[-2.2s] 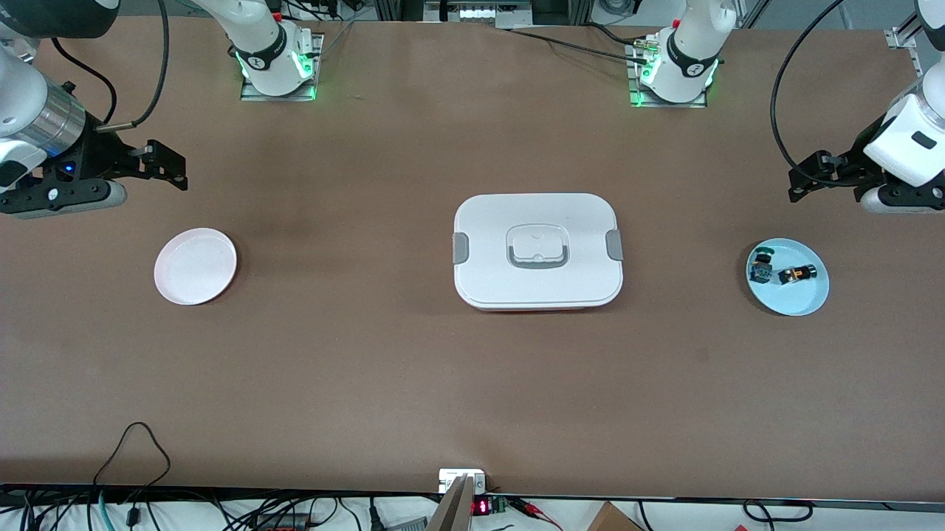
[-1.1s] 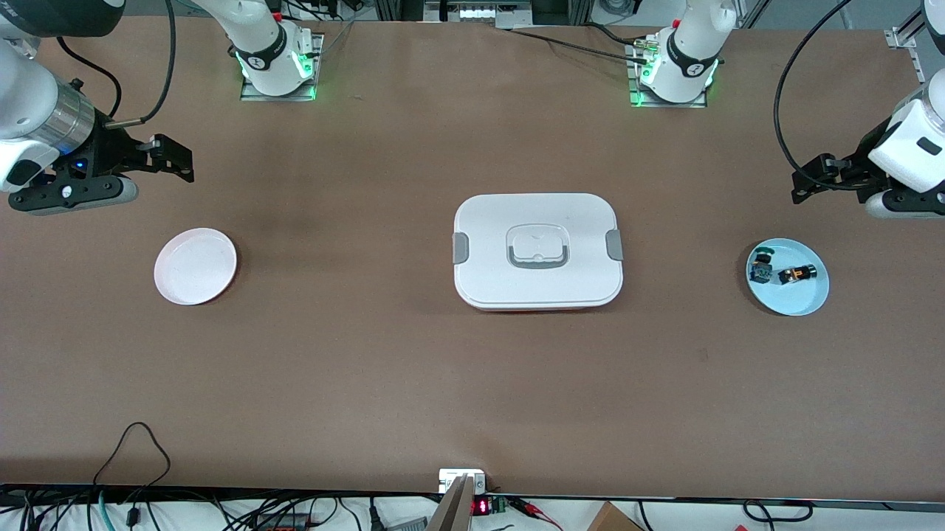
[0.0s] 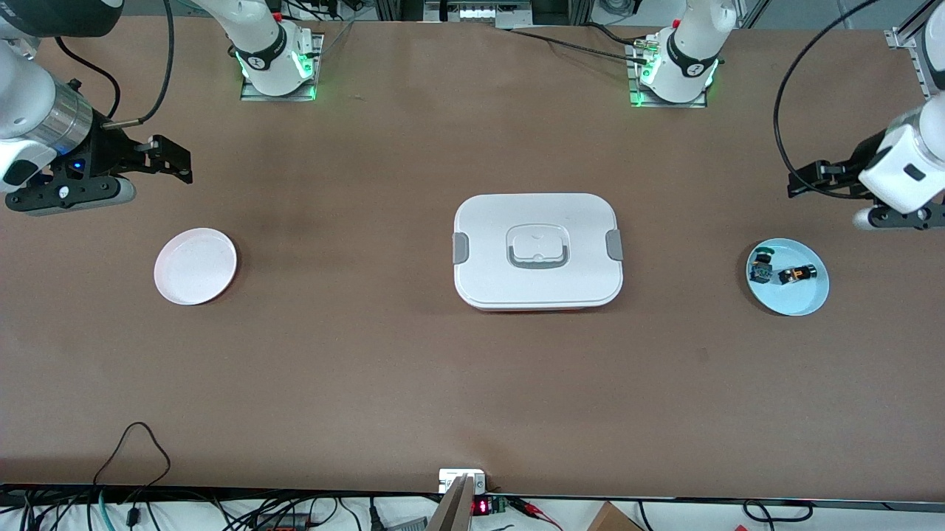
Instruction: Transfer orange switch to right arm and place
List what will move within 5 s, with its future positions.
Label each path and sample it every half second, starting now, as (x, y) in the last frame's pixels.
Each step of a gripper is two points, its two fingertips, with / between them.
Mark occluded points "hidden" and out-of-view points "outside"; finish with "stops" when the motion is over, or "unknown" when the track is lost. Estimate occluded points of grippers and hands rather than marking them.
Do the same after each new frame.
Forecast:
orange and black switch: (797, 274) (797, 274) (797, 274) (797, 274) (797, 274) (795, 272) (794, 270) (801, 268) (805, 240) (779, 202) (718, 191)
robot's left gripper: (792, 193)/(848, 191) (829, 231)/(884, 224) (811, 263)/(858, 257) (797, 279)/(838, 274) (789, 284)/(829, 279) (782, 281)/(821, 277) (780, 279)/(810, 275) (787, 275)/(816, 271) (793, 236)/(829, 237) (773, 200)/(806, 204) (702, 174)/(720, 195)
robot's right gripper: (130, 187)/(187, 179) (130, 187)/(187, 179) (130, 187)/(187, 179) (130, 187)/(187, 179) (130, 187)/(187, 179) (130, 187)/(188, 179) (132, 187)/(189, 178) (133, 188)/(190, 179) (133, 188)/(190, 179) (132, 190)/(189, 182) (138, 209)/(195, 201)

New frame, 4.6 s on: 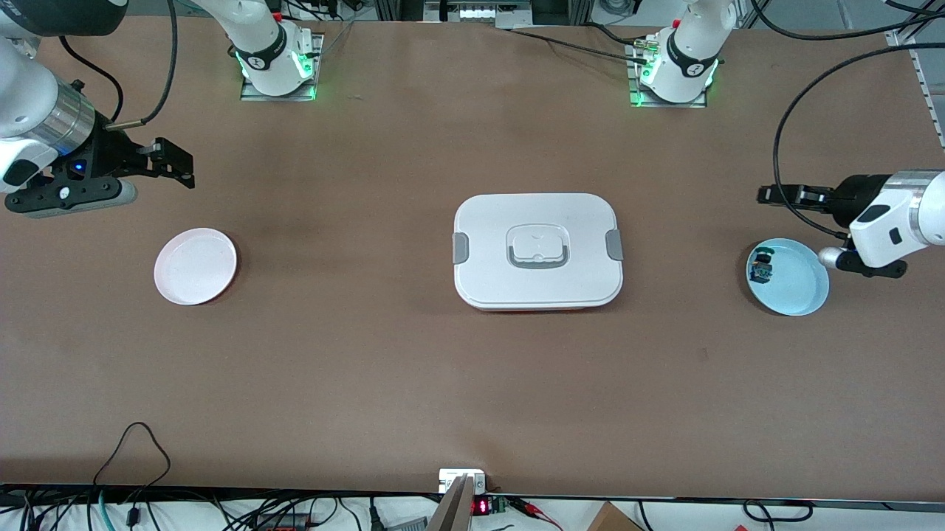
orange and black switch: (774, 195) (705, 191) (630, 195) (558, 201) (511, 194) (498, 197) (496, 203) (492, 203) (488, 202) (484, 204) (410, 203)
robot's left gripper: (760, 195)/(790, 201) (688, 171)/(703, 196) (625, 169)/(621, 209) (557, 182)/(547, 225) (497, 166)/(489, 208) (490, 171)/(484, 214) (488, 185)/(486, 228) (481, 180)/(479, 223) (480, 180)/(478, 223) (493, 170)/(488, 228) (552, 173)/(541, 228)
robot's right gripper: (132, 193)/(189, 184) (144, 211)/(199, 202) (244, 197)/(279, 178) (385, 201)/(407, 185) (476, 209)/(488, 201) (478, 219)/(490, 209) (494, 206)/(505, 196) (501, 204)/(506, 200) (500, 204)/(505, 200) (497, 207)/(502, 202) (467, 212)/(471, 207)

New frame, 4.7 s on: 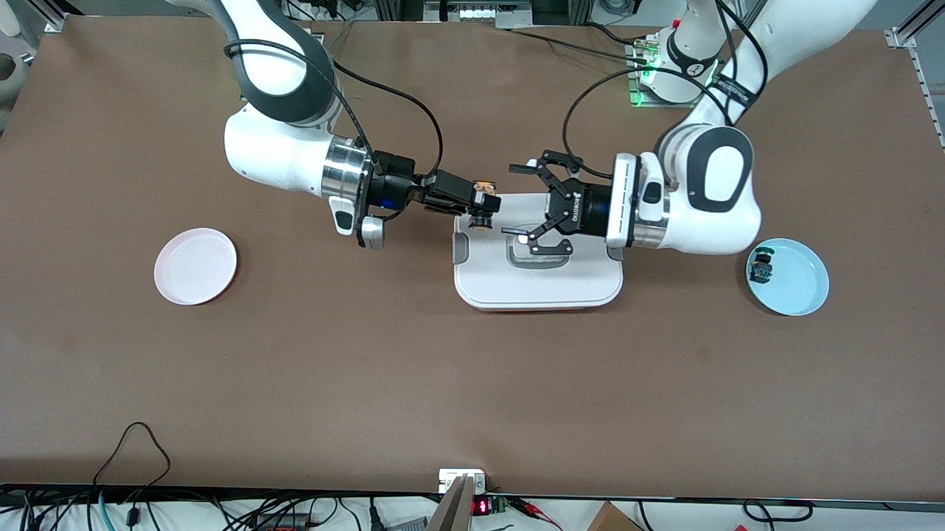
orange and black switch: (483, 205) (372, 202) (260, 200) (170, 211) (139, 231) (162, 251) (181, 263) (198, 268) stops
robot's left gripper: (510, 171)/(503, 228) (568, 175)/(557, 228) (618, 181)/(623, 227) (687, 170)/(721, 208) (721, 182)/(777, 206) (757, 195)/(820, 213) (796, 222)/(858, 229) (782, 191)/(841, 193) (777, 197)/(836, 198) (766, 195)/(826, 198) (764, 194)/(825, 198)
robot's right gripper: (493, 209)/(498, 204) (434, 213)/(438, 207) (288, 202)/(293, 194) (164, 212)/(176, 205) (132, 232)/(148, 228) (161, 256)/(176, 254) (179, 270)/(194, 269) (193, 274)/(207, 272) (197, 272)/(211, 270) (184, 273)/(214, 270) (173, 265)/(215, 260)

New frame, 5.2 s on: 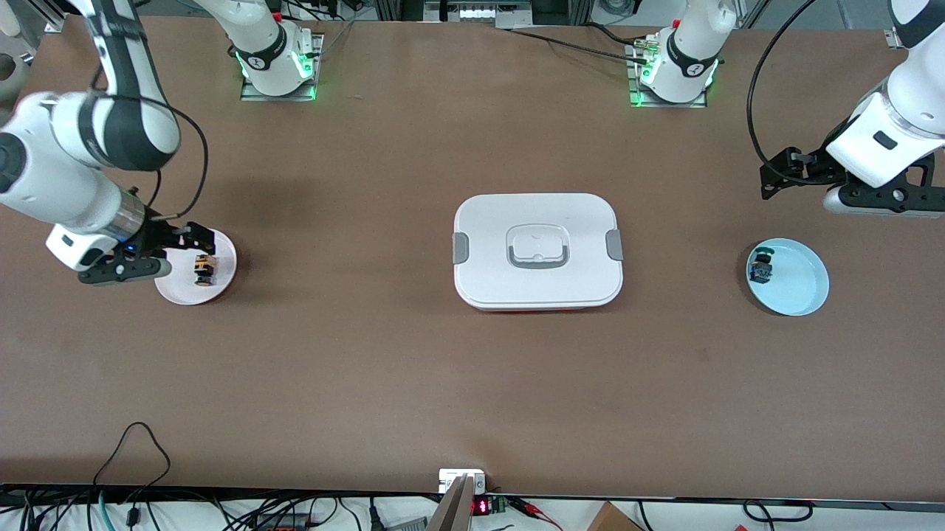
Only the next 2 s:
robot's right gripper: (165, 256)/(210, 250) (122, 207)/(177, 197) (122, 176)/(177, 170) (124, 173)/(180, 162) (127, 173)/(183, 161)

